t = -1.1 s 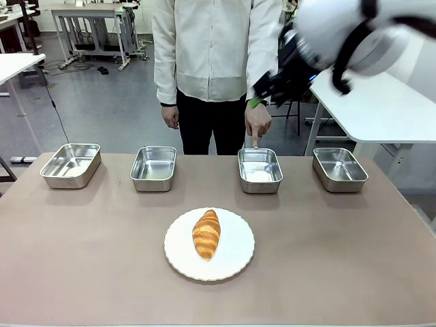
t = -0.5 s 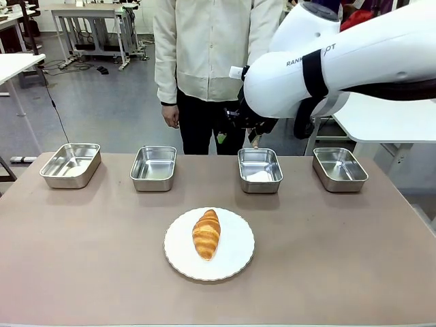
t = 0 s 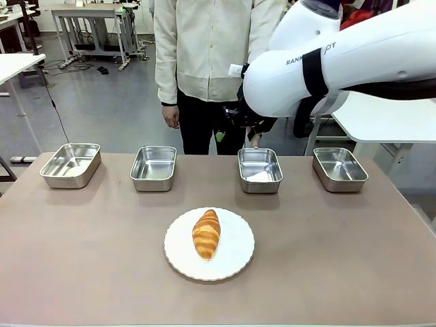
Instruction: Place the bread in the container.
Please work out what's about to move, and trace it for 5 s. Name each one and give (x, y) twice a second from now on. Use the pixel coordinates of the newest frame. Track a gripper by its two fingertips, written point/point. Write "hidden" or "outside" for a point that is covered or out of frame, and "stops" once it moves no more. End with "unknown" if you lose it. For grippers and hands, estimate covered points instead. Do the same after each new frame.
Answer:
croissant: (206, 234) (206, 234) (206, 234) (206, 234) (206, 234) (206, 234) (205, 234) (206, 235) (204, 234) (219, 197) (256, 148)
robot's right gripper: (247, 141)/(218, 140) (229, 168)/(197, 161) (219, 196)/(185, 188) (220, 216)/(187, 207) (222, 231)/(189, 222) (223, 240)/(190, 232) (215, 243)/(192, 238) (215, 242)/(196, 238) (210, 240)/(198, 238) (223, 206)/(210, 204) (260, 152)/(247, 153)

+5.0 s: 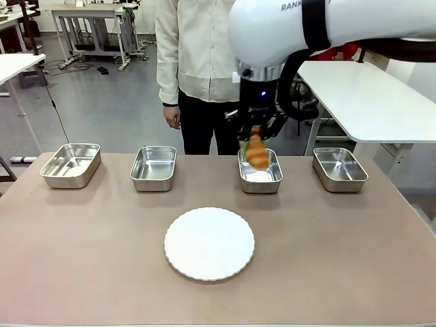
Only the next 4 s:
croissant: (256, 148) (259, 152) (262, 156) (265, 159) (261, 165) (256, 170) stops
robot's right gripper: (260, 152)/(247, 153) (278, 148)/(267, 149) (268, 161)/(258, 161) (274, 160)/(251, 159) (274, 156)/(248, 155) (274, 156)/(247, 155) (274, 156)/(247, 155) (276, 150)/(248, 150) (292, 165)/(261, 171)

